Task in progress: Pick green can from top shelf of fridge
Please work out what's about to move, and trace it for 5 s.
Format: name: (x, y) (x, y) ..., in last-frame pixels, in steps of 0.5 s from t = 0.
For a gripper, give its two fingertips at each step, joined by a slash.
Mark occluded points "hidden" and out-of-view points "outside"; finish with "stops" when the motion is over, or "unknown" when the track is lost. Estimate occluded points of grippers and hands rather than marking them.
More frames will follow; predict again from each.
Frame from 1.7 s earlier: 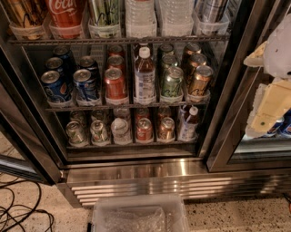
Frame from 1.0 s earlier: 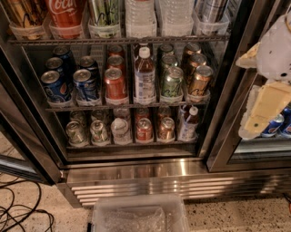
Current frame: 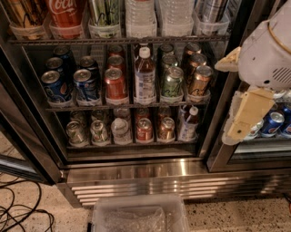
robot gripper with yellow fingers: (226, 143)/(215, 67) (225, 145)/(212, 66) (208, 152)/(193, 62) (183, 162)/(167, 57) (157, 171)/(140, 51) (104, 154)/(125, 35) (50, 137)/(109, 18) (51, 137)/(110, 21) (55, 132)/(115, 23) (56, 110)/(120, 17) (58, 89)/(125, 12)

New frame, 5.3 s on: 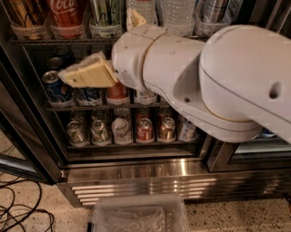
robot gripper with yellow fingers: (59, 74)/(129, 9) (105, 52)/(180, 9) (128, 54)/(203, 19) (127, 56)/(201, 25) (109, 63)/(183, 37) (75, 65)/(154, 41) (52, 63)/(135, 38) (50, 57)/(129, 35) (47, 51)/(124, 32) (53, 41)/(119, 27) (64, 33)/(113, 21)

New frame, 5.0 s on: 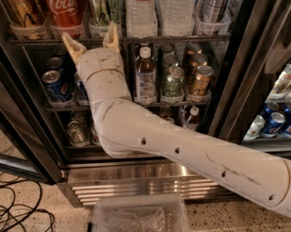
robot gripper with yellow fingers: (64, 33)/(113, 21) (82, 30)/(122, 19) (84, 25)/(126, 15) (77, 19)/(126, 9) (69, 17)/(121, 8) (67, 23)/(117, 13) (67, 25)/(114, 15) (73, 22)/(115, 13) (83, 19)/(114, 12) (83, 12)/(118, 6) (83, 11)/(119, 5)

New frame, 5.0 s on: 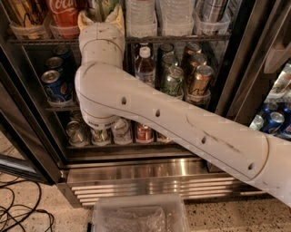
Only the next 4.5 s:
green soda can: (102, 11) (101, 9) (100, 6) (101, 3) hidden hidden hidden hidden hidden (155, 64)
robot gripper with yellow fingers: (83, 11)/(119, 5) (82, 8)/(118, 2) (81, 4)/(117, 0) (83, 1)/(119, 0) (94, 0)/(131, 0) (101, 0)/(141, 0) (94, 0)/(137, 0) (84, 8)/(133, 7) (103, 34)/(152, 29) (123, 59)/(170, 52)

